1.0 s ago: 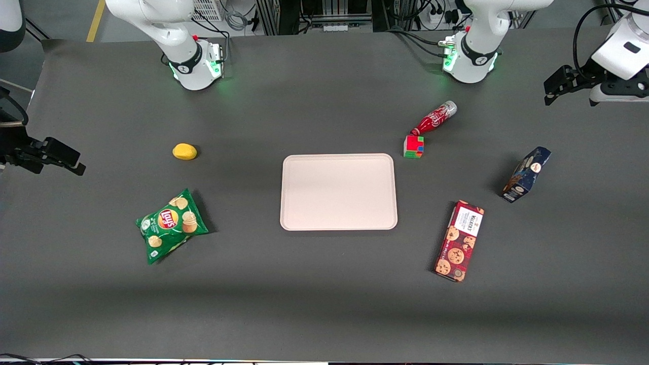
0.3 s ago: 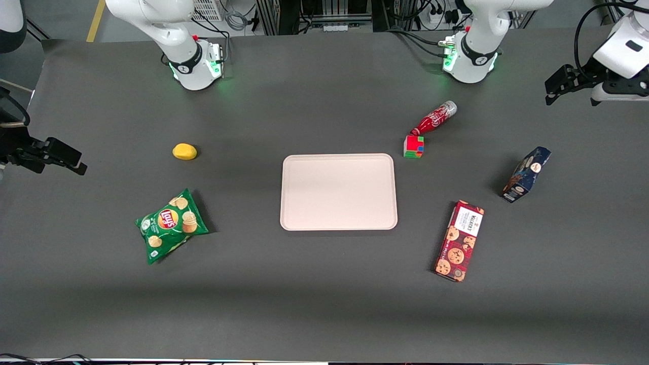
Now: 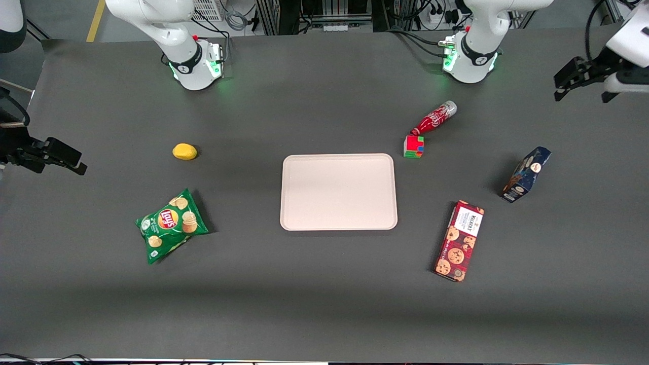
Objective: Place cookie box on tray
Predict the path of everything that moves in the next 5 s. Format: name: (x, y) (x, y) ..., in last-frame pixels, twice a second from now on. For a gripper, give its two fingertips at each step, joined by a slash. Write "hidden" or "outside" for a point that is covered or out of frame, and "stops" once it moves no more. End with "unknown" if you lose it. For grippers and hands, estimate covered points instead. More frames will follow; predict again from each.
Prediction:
dark blue cookie box: (526, 174) (526, 174) (526, 174) (526, 174) (526, 174) (526, 175) (540, 175) (528, 160) (453, 147) (395, 184) (391, 184)
right gripper: (555, 92)/(558, 100) (574, 86)/(572, 98) (538, 144)/(543, 160) (523, 158)/(532, 172) (517, 164)/(529, 177) (521, 166)/(530, 175) (540, 165)/(547, 174) (526, 147)/(534, 157) (450, 135)/(458, 142) (392, 174)/(403, 176) (385, 176)/(398, 177)

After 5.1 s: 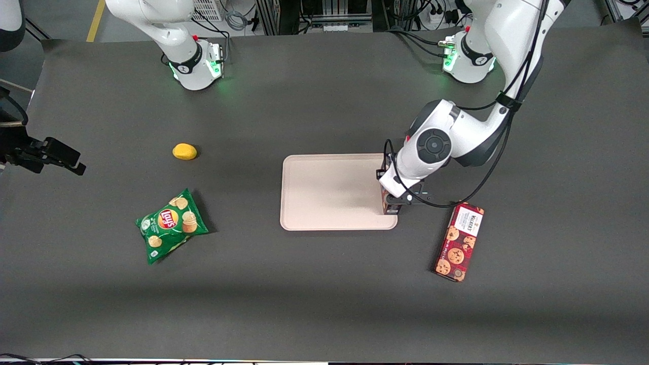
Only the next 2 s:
right gripper: (383, 176)/(396, 177) (379, 176)/(393, 177) (407, 167)/(419, 171) (497, 125)/(501, 136) (556, 91)/(557, 100)

